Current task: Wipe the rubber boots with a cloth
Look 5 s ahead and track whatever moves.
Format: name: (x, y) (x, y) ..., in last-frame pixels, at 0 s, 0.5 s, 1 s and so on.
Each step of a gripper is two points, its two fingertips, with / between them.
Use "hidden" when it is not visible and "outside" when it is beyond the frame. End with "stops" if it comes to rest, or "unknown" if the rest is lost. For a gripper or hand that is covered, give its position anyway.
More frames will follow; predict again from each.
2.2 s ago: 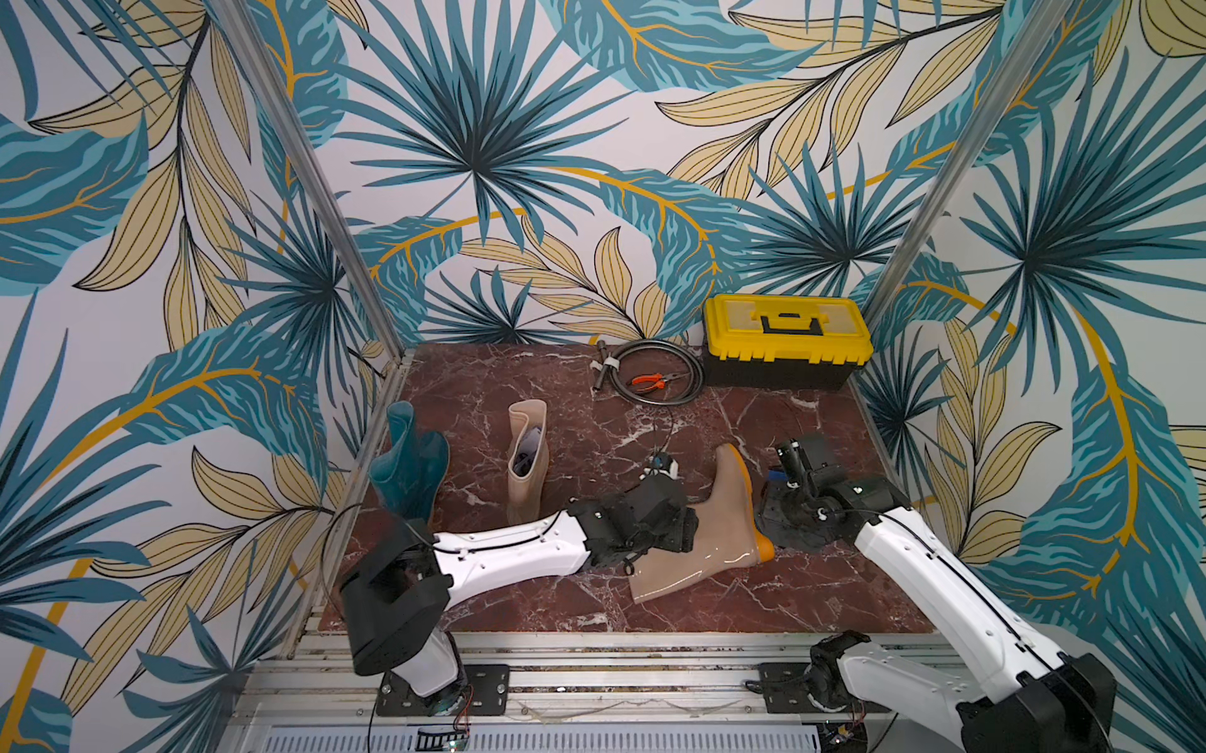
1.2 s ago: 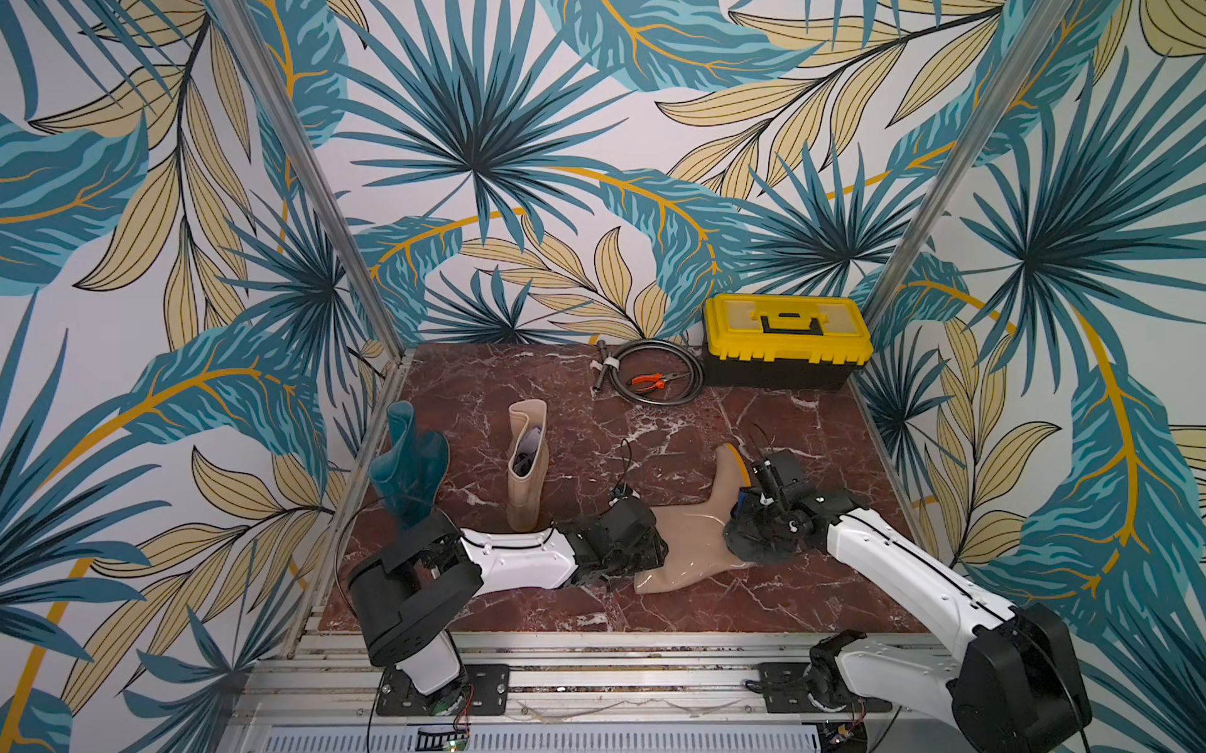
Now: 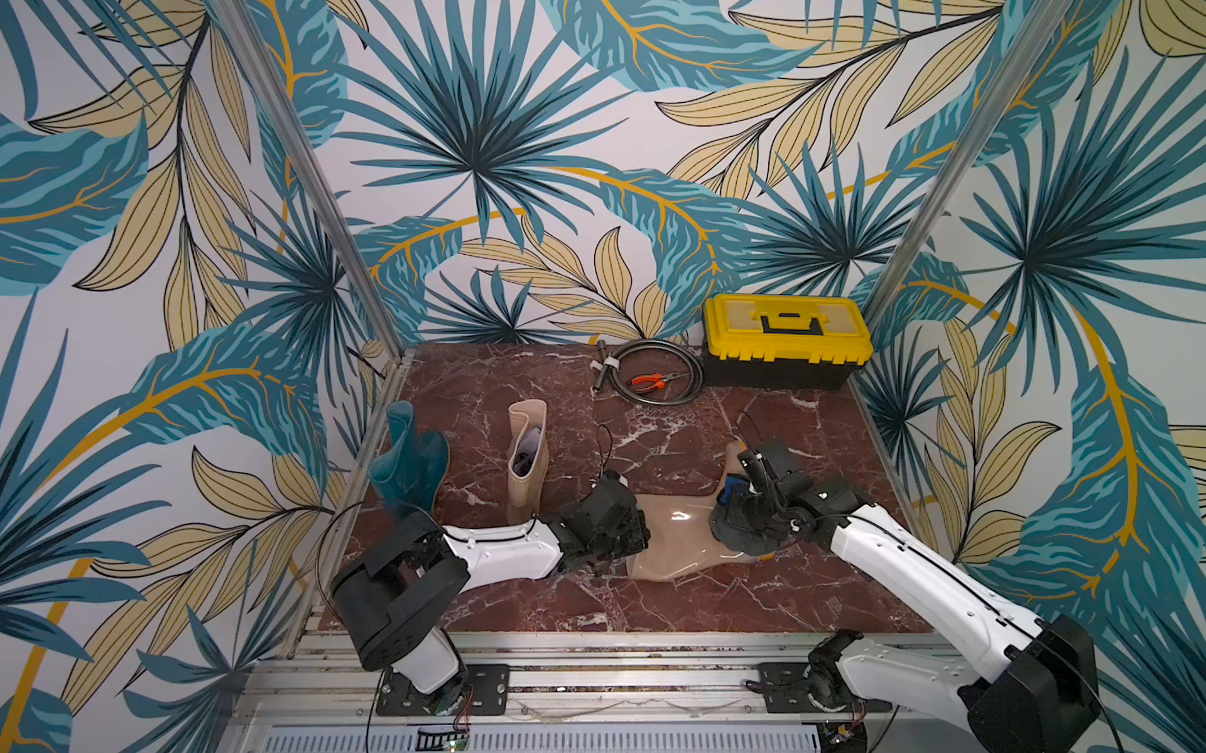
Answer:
dark grey cloth: (744, 523) (703, 521) (700, 526) (716, 520) (673, 522) (698, 519) (699, 515) (690, 518) (708, 508) (705, 506) (658, 499)
robot's left gripper: (648, 533)/(648, 533) (656, 527)/(656, 527) (647, 533)/(647, 533) (635, 524)/(635, 524) (632, 533)/(633, 533) (623, 532)/(642, 531) (624, 536)/(647, 533) (648, 527)/(648, 527) stops
robot's right gripper: (730, 512)/(733, 513) (687, 516)/(690, 517) (708, 522)/(711, 523) (695, 505)/(698, 506) (654, 525)/(657, 526) (688, 508)/(691, 508) (679, 512)/(682, 513) (672, 518)/(674, 519) (692, 501)/(695, 502) (697, 498)/(700, 499) (642, 492)/(644, 493)

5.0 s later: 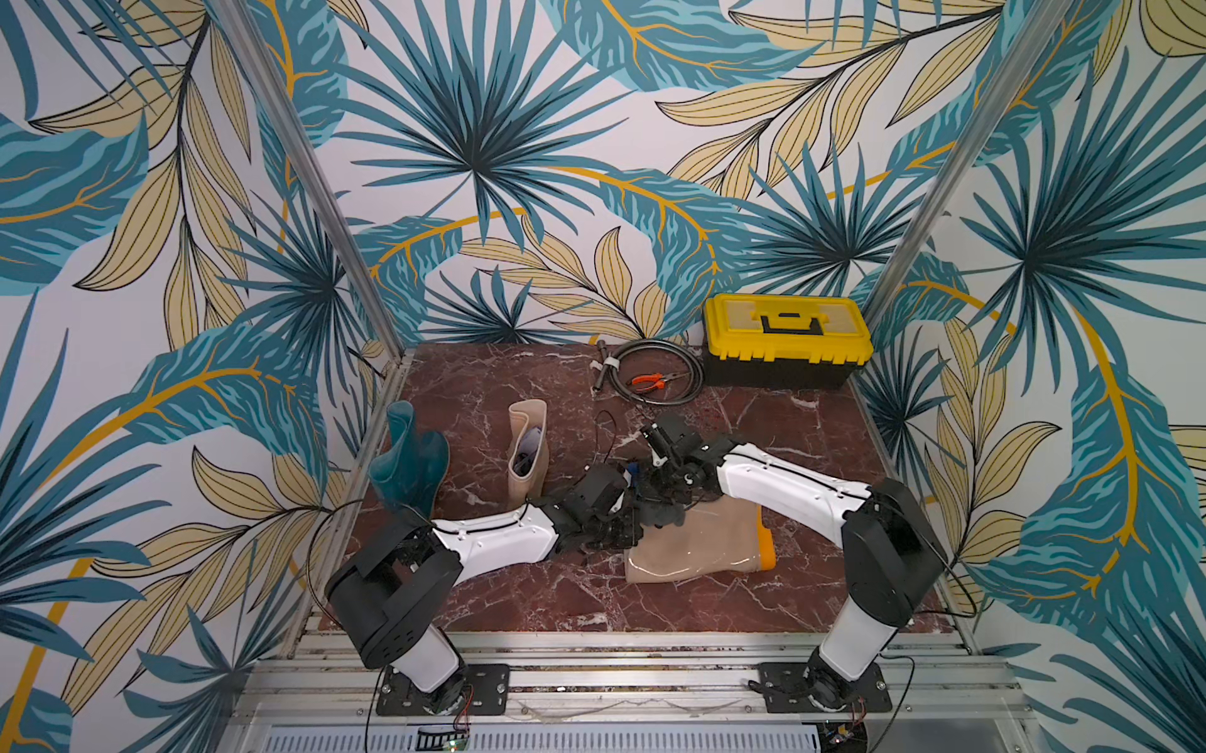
dark grey cloth: (658, 499) (659, 499) (694, 499) (710, 493) (739, 457) (724, 467) (757, 468) (722, 558) (692, 537) (720, 537) (731, 537)
robot's right gripper: (642, 492)/(644, 493) (717, 485)/(720, 486) (661, 488)/(664, 488) (662, 490)/(664, 491) (745, 461)/(748, 462) (705, 476)/(708, 476) (744, 449)/(747, 449) (699, 551)/(702, 552) (714, 525)/(717, 526) (653, 526)/(656, 527) (745, 518)/(748, 520)

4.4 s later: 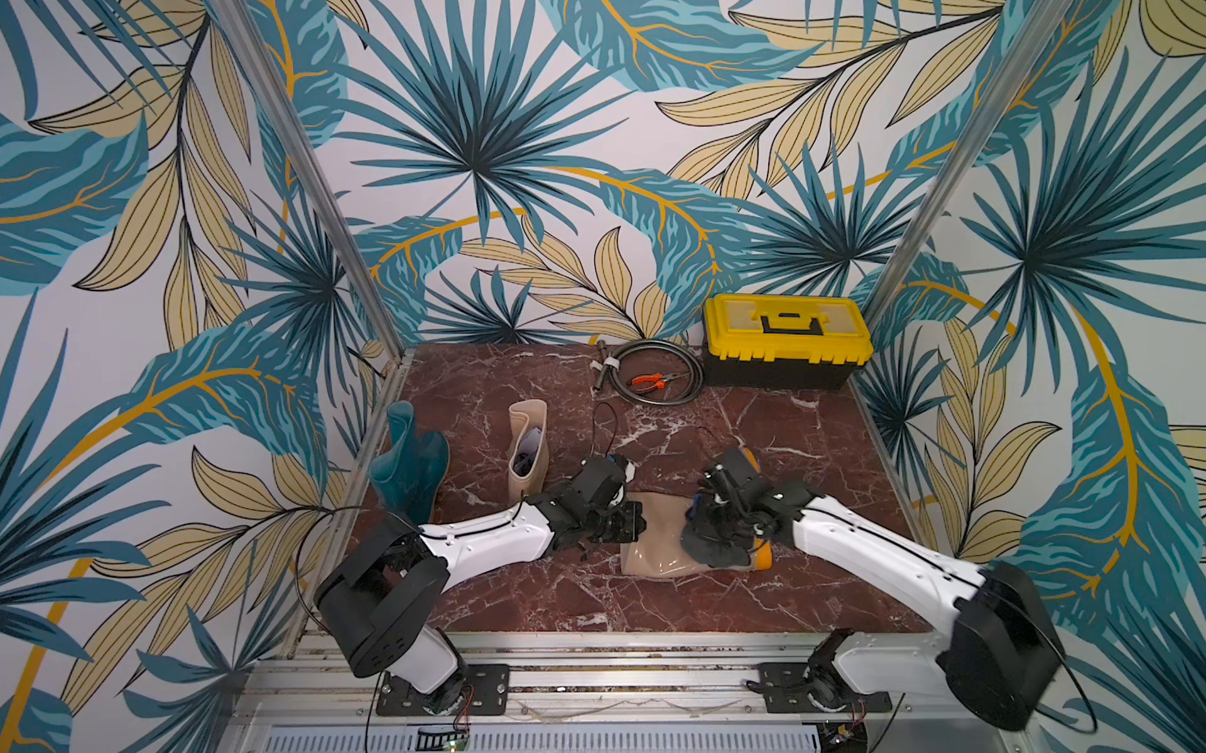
beige rubber boot with orange sole: (701, 525) (702, 525) (701, 525) (697, 524) (692, 524) (688, 522) (684, 518) (684, 513) (684, 506) (669, 502) (629, 499)
dark grey cloth: (718, 537) (729, 537) (730, 541) (718, 551) (706, 562) (684, 565) (646, 557) (662, 561) (649, 556) (705, 553) (748, 549)
robot's left gripper: (645, 526)/(645, 526) (636, 527)/(637, 527) (637, 525)/(637, 525) (635, 518)/(636, 518) (633, 516)/(634, 516) (633, 514)/(633, 514) (634, 512)/(634, 512) (639, 505)/(639, 505) (648, 488)/(648, 488) (637, 488)/(638, 488) (637, 469)/(637, 469)
robot's right gripper: (696, 527)/(699, 528) (717, 520)/(721, 521) (671, 530)/(674, 530) (741, 536)/(744, 537) (640, 563)/(643, 562) (720, 551)/(723, 552) (629, 552)/(632, 551) (756, 542)/(758, 544) (636, 544)/(639, 544) (717, 543)/(720, 544) (745, 534)/(749, 535)

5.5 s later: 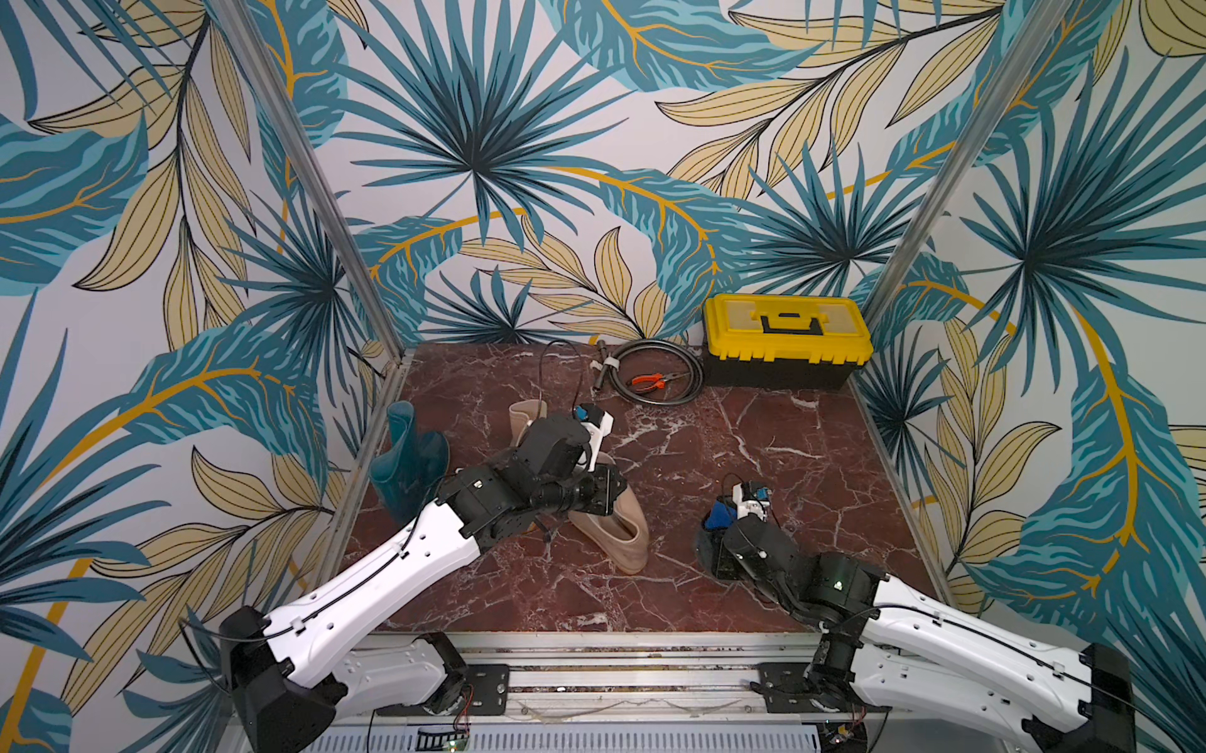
beige rubber boot with orange sole: (609, 516) (673, 510) (695, 540) (695, 540) (695, 540) (690, 538) (692, 542) (692, 542) (699, 527) stops
dark grey cloth: (722, 548) (778, 550) (805, 557) (757, 544) (724, 537) (698, 513) (679, 514) (747, 533) (701, 519) (750, 530) (720, 523)
robot's left gripper: (626, 485)/(626, 485) (735, 481)/(736, 482) (747, 497)/(782, 512) (620, 487)/(658, 492) (646, 512)/(666, 513) (631, 520)/(634, 520) (621, 528)/(646, 524) (629, 534)/(657, 530) (635, 525)/(639, 524) (630, 523)/(654, 517) (633, 527)/(653, 523)
robot's right gripper: (714, 537)/(717, 537) (773, 535)/(776, 535) (804, 540)/(807, 541) (750, 533)/(754, 533) (712, 522)/(715, 523) (684, 480)/(687, 481) (650, 500)/(652, 501) (741, 521)/(744, 522) (661, 506)/(664, 507) (735, 525)/(738, 527) (678, 514)/(681, 514)

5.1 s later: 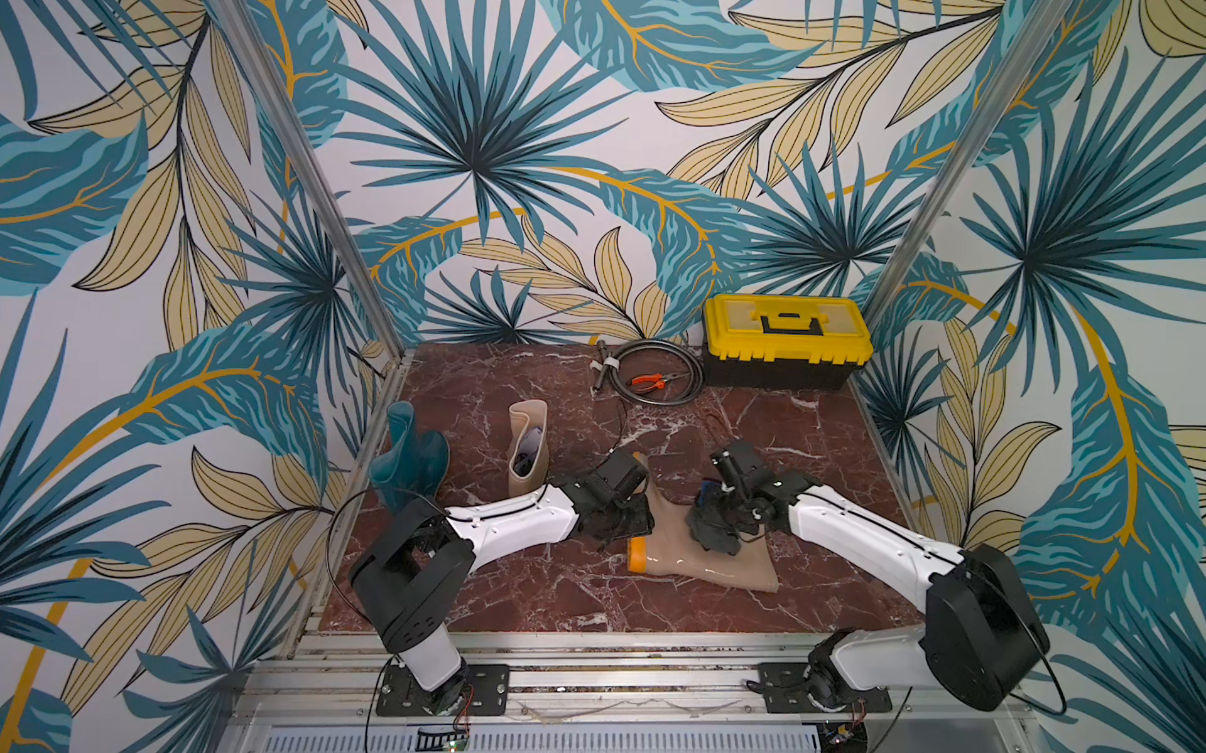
dark grey cloth: (714, 521) (667, 518) (737, 542) (720, 541) (726, 550) (733, 560) (724, 565) (689, 577) (672, 589) (683, 592) (722, 594)
robot's right gripper: (709, 514)/(712, 515) (647, 513)/(650, 513) (727, 535)/(730, 536) (677, 532)/(680, 532) (661, 543)/(664, 543) (735, 549)/(738, 551) (664, 553)/(667, 553) (712, 559)/(715, 560) (706, 573)/(709, 574) (705, 580)/(708, 580) (713, 583)/(716, 584)

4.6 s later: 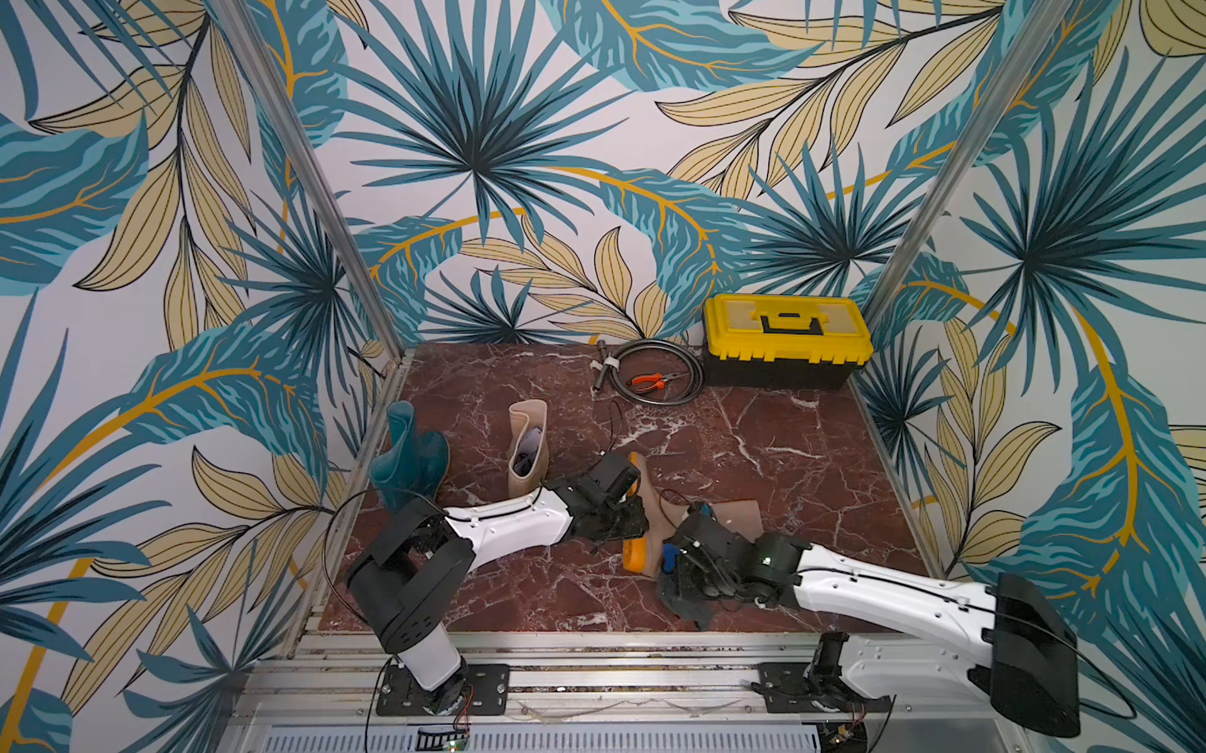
beige rubber boot with orange sole: (690, 529) (690, 529) (693, 534) (696, 539) (699, 546) (700, 553) (701, 559) (702, 561) (703, 561) (705, 549) (701, 538)
dark grey cloth: (686, 593) (731, 595) (719, 566) (692, 531) (671, 503) (671, 505) (671, 505) (671, 495) (675, 533) (680, 513) (676, 505)
robot's left gripper: (636, 529)/(648, 527) (636, 529)/(649, 527) (631, 532)/(657, 529) (635, 546)/(646, 546) (636, 533)/(654, 537) (629, 532)/(657, 540) (639, 551)/(651, 554) (639, 550)/(651, 553) (639, 550)/(651, 552) (640, 536)/(651, 537) (640, 536)/(652, 536)
robot's right gripper: (676, 579)/(679, 579) (731, 582)/(734, 584) (713, 537)/(715, 538) (634, 455)/(636, 456) (674, 511)/(676, 512) (667, 460)/(669, 461) (664, 523)/(666, 524) (670, 474)/(673, 476) (664, 528)/(666, 529) (657, 486)/(659, 487) (677, 526)/(679, 527)

